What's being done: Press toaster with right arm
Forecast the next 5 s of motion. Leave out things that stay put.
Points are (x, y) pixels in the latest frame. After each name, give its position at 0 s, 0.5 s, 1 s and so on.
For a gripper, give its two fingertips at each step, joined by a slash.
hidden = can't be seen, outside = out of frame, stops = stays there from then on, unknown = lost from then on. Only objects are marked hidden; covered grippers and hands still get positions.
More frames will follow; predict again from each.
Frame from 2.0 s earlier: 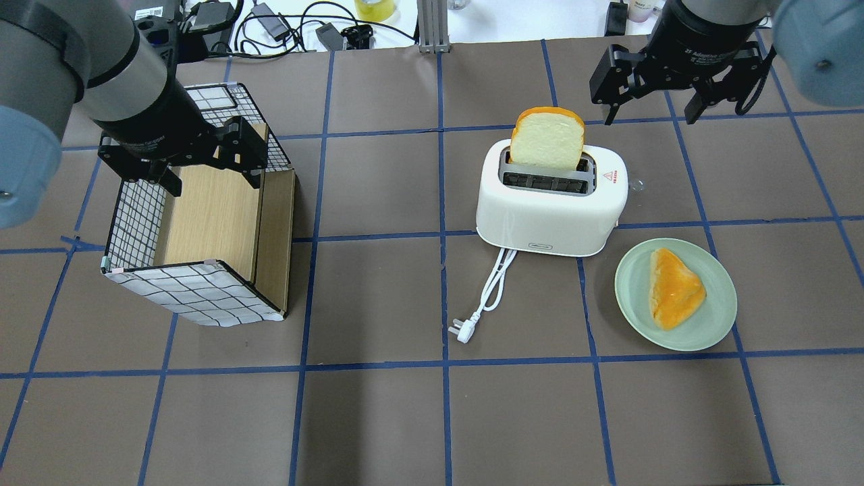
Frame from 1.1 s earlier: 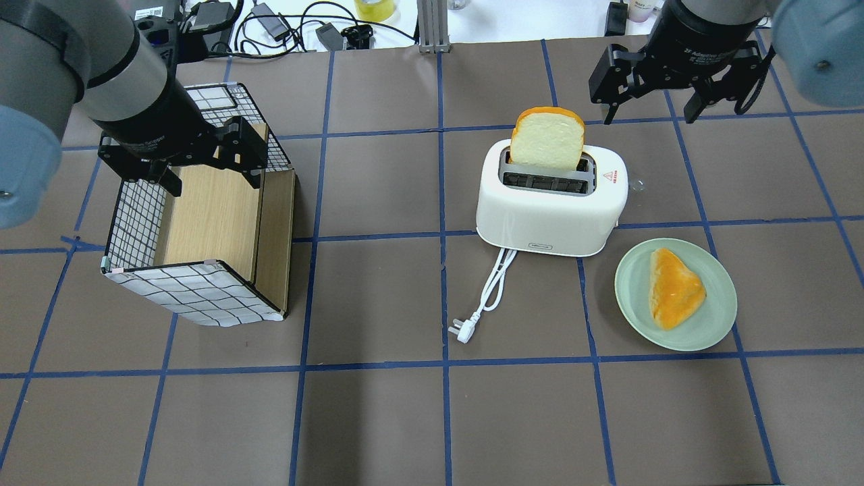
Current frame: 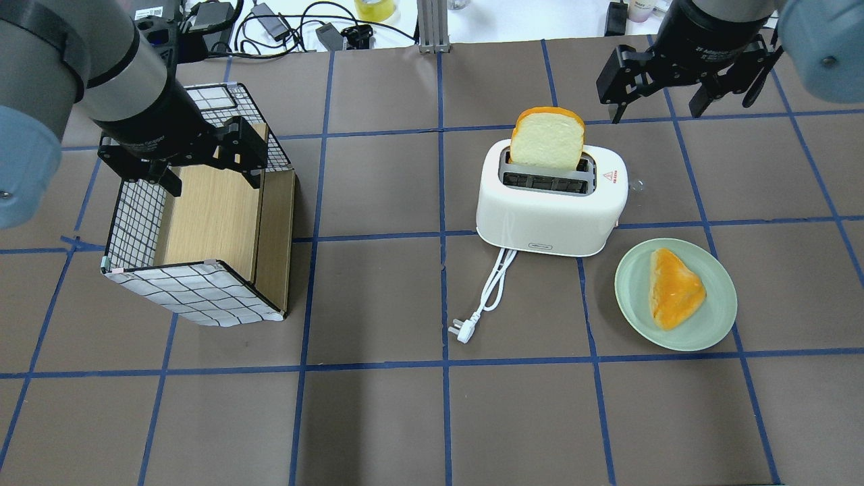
robot's right gripper: (616, 116)/(691, 112) (666, 109)/(734, 103) (683, 118)/(707, 119) (674, 122)/(675, 122) (661, 145)/(661, 146) (653, 174)/(653, 174) (646, 186)/(646, 186) (641, 178)/(641, 178) (642, 174)/(642, 174) (638, 179)/(638, 179) (634, 188)/(634, 188)

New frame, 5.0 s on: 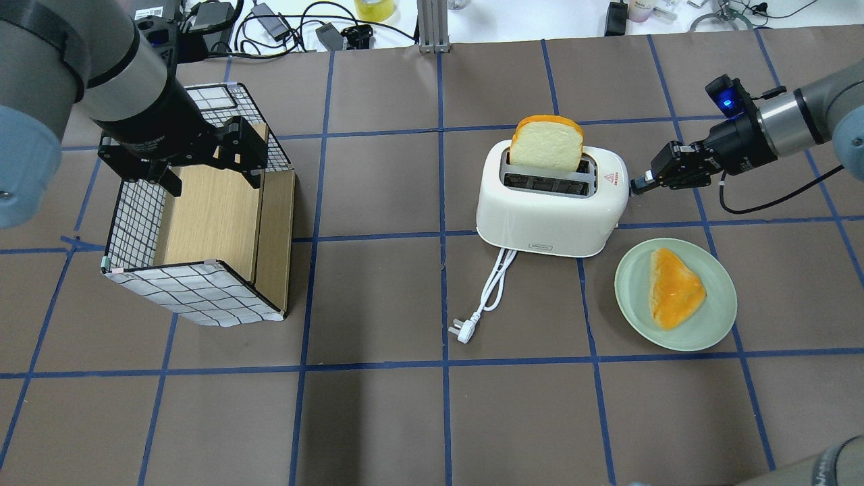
white bread slice with orange crust: (545, 147) (550, 162) (551, 173) (556, 172) (548, 149) stops
robot's right gripper: (634, 188)/(634, 188) (633, 199)/(634, 199) (634, 212)/(635, 212) (636, 217)/(636, 217) (655, 202)/(655, 202) (690, 181)/(690, 181) (750, 145)/(755, 146) (741, 106)/(758, 110) (661, 95)/(727, 101) (620, 96)/(700, 104) (603, 101)/(680, 106)

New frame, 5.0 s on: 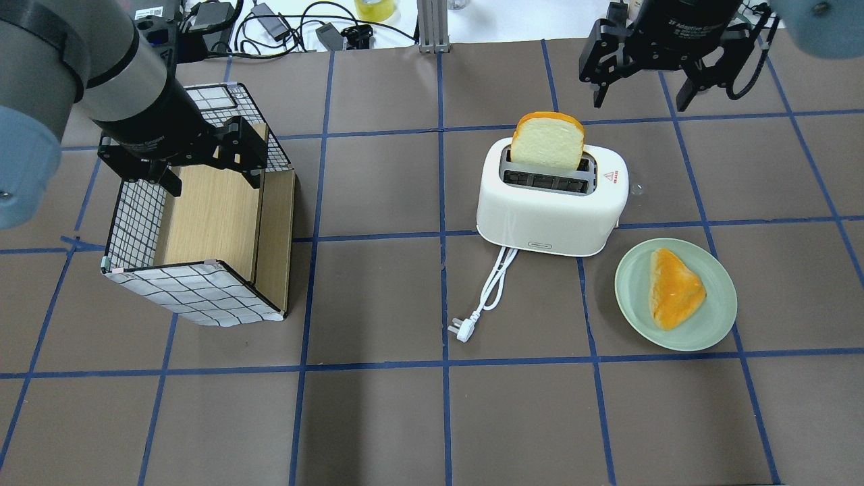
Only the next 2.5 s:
robot's right gripper: (601, 101)/(677, 105) (594, 109)/(668, 110) (632, 110)/(709, 109) (625, 109)/(701, 113) (607, 109)/(681, 118) (602, 114)/(677, 120)

